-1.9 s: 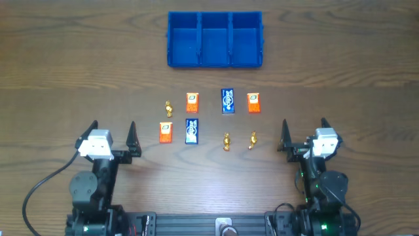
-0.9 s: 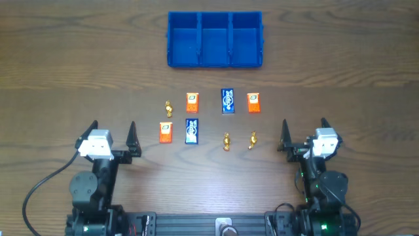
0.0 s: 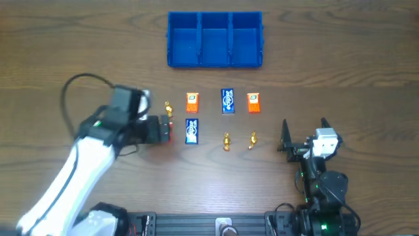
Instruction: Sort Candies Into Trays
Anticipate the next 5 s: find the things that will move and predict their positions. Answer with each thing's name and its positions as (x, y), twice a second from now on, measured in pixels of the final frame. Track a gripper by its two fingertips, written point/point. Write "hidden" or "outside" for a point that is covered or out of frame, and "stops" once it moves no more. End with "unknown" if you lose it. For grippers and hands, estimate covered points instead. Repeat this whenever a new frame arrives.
orange Tic Tac box: (166, 132) (166, 132) hidden hidden (179, 52) stops
orange Tic Tac box: (192, 102) (192, 102) (192, 102) (192, 102) (192, 102) (192, 102) hidden hidden hidden (191, 52) (191, 52)
left gripper: (143, 131)/(165, 130) (156, 132)/(175, 132) (166, 89)/(183, 89) (176, 45)/(190, 45) (176, 38)/(192, 38) (182, 87)/(200, 87) (185, 102)/(201, 102) (185, 105)/(199, 105) (168, 31)/(182, 31) (180, 37)/(197, 37) (250, 109)/(270, 110)

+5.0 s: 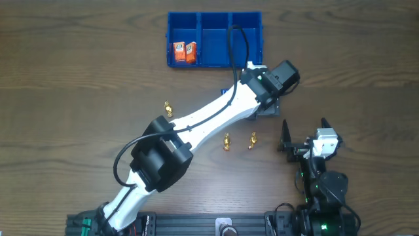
left gripper: (250, 109)/(270, 110) (251, 109)/(267, 110) (252, 109)/(265, 110) (228, 85)/(242, 86) (184, 53)/(200, 53) (132, 41)/(160, 34) (67, 113)/(109, 107) (92, 119)/(129, 117) (97, 121)/(133, 119) stops
right gripper: (285, 119)/(323, 117) (285, 119)/(323, 117) (285, 119)/(323, 117) (285, 119)/(323, 117) (285, 119)/(323, 117) (285, 119)/(323, 117) (285, 119)/(323, 117) (285, 119)/(323, 117) (285, 119)/(323, 117) (273, 101)/(311, 95) (210, 116)/(237, 113)

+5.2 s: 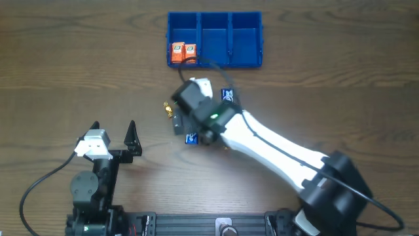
blue Eclipse pack: (192, 131) hidden hidden hidden hidden (215, 50) (215, 50) hidden hidden (215, 50) hidden
right gripper: (180, 125)/(202, 125) (176, 133)/(197, 133) (178, 130)/(192, 130) (187, 95)/(201, 95) (204, 50)/(218, 50) (210, 83)/(228, 83) (215, 105)/(233, 105) (211, 94)/(226, 94) (202, 76)/(215, 76) (208, 45)/(222, 45) (198, 47)/(217, 47)

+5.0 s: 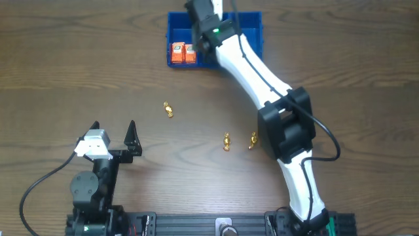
gold-wrapped candy: (168, 109) (168, 109) hidden hidden hidden hidden (242, 45) (242, 45) (242, 45) hidden hidden
gold-wrapped candy: (227, 142) hidden hidden hidden (227, 142) (227, 142) (227, 142) (227, 142) (225, 144) (228, 111) (232, 79)
right gripper: (198, 47)/(217, 47) (155, 104)/(174, 104) (186, 79)/(201, 79) (218, 54)/(228, 54) (240, 43)/(248, 43) (228, 88)/(241, 88) (215, 134)/(234, 134) (218, 139)/(232, 139) (221, 141)/(228, 141) (225, 108)/(233, 108) (229, 76)/(238, 76)

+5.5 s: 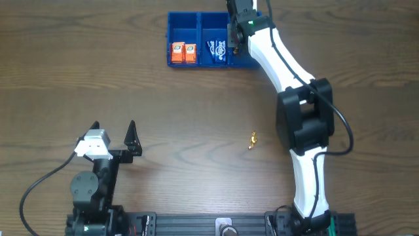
gold-wrapped candy: (253, 140) (251, 141) (250, 141) (249, 141) hidden hidden (242, 54) stops
right gripper: (232, 43)/(244, 43) (238, 80)/(247, 80) (243, 116)/(251, 116) (246, 101)/(253, 101) (241, 47)/(249, 47) (249, 54)/(266, 53) (289, 73)/(321, 71) (290, 93)/(324, 93) (291, 113)/(328, 114) (291, 117)/(330, 118) (291, 117)/(330, 118)

